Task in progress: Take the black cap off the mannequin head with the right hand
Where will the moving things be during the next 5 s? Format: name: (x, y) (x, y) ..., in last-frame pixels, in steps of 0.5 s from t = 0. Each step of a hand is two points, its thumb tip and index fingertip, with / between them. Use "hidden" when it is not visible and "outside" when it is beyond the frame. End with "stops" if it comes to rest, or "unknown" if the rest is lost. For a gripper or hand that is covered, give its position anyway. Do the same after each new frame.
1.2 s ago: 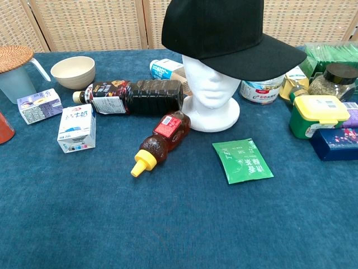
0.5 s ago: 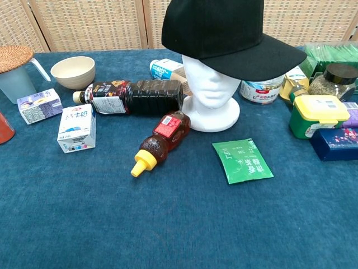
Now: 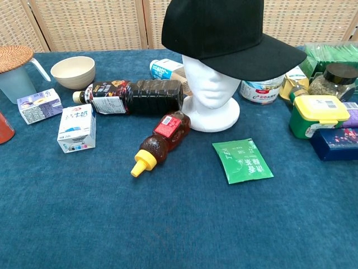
black baseball cap: (227, 35) (227, 35) (227, 35) (228, 29) (240, 5) (271, 0) (285, 6) (291, 33) (289, 56) (286, 66) (286, 67)
right robot hand: outside (299, 110)/(268, 28) (279, 98)/(260, 30) (258, 79)/(253, 33) (253, 50)/(260, 38) outside (304, 15)/(308, 10) (319, 57)/(304, 29) (326, 74)/(281, 13) outside outside

